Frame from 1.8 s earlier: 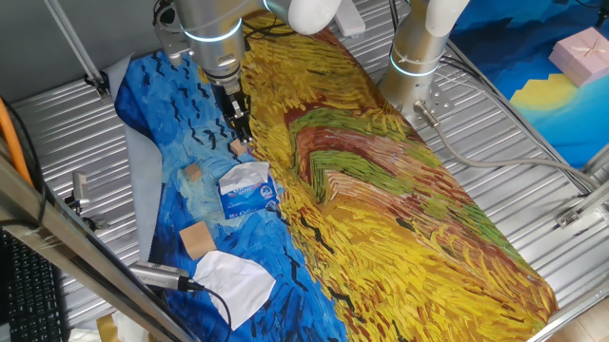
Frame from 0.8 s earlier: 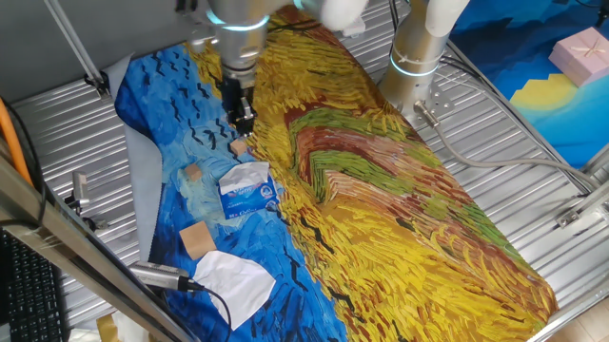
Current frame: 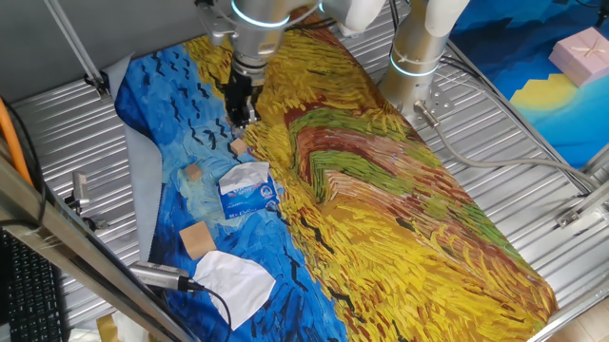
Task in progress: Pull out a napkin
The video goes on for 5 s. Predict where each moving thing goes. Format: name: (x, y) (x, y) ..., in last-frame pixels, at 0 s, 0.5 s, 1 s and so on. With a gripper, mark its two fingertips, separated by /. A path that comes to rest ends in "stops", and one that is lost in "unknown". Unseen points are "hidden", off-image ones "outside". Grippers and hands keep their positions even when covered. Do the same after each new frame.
gripper: (234, 131)/(234, 131) (234, 131)/(234, 131) (234, 131)/(234, 131) (234, 130)/(234, 130) (230, 131)/(230, 131) (221, 138)/(221, 138) (225, 151)/(225, 151) (228, 159)/(228, 159) (230, 161)/(230, 161) (226, 166)/(226, 166) (223, 175)/(223, 175)

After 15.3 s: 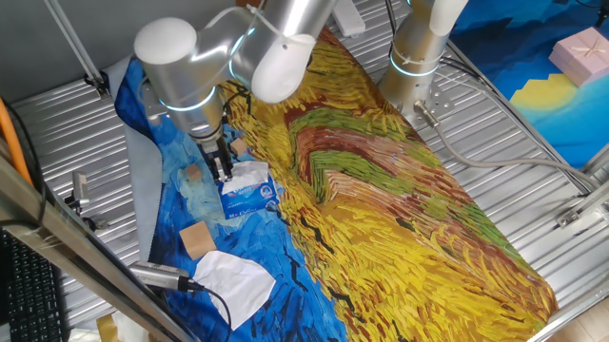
white paper napkin: (245, 175) (244, 174) (242, 174) (239, 173) (236, 171) (233, 167) (232, 163) (236, 173) (237, 190) (233, 202) (228, 212)
gripper: (227, 180)/(227, 180) (227, 175)/(227, 175) (228, 172)/(228, 172) (225, 167)/(225, 167) (222, 162)/(222, 162) (219, 157)/(219, 157) (218, 152)/(218, 152) (218, 154)/(218, 154) (219, 175)/(219, 175) (213, 199)/(213, 199) (209, 210)/(209, 210)

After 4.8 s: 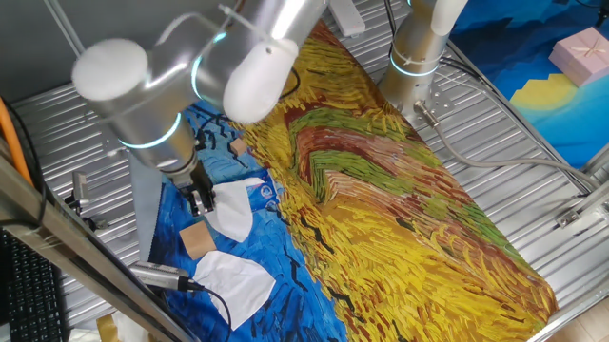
white paper napkin: (228, 211) (227, 214) (227, 214) (227, 214) (227, 214) (227, 214) (227, 214) (227, 214) (227, 214) (226, 228) (220, 256)
gripper: (211, 207)/(211, 207) (207, 211)/(207, 211) (209, 210)/(209, 210) (208, 211)/(208, 211) (208, 210)/(208, 210) (209, 210)/(209, 210) (208, 210)/(208, 210) (208, 210)/(208, 210) (209, 210)/(209, 210) (208, 224)/(208, 224) (202, 249)/(202, 249)

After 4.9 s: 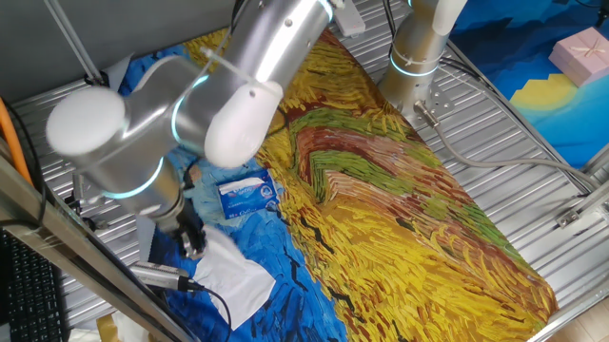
white paper napkin: (221, 253) (217, 269) stops
gripper: (204, 244)/(204, 244) (200, 258)/(200, 258) stops

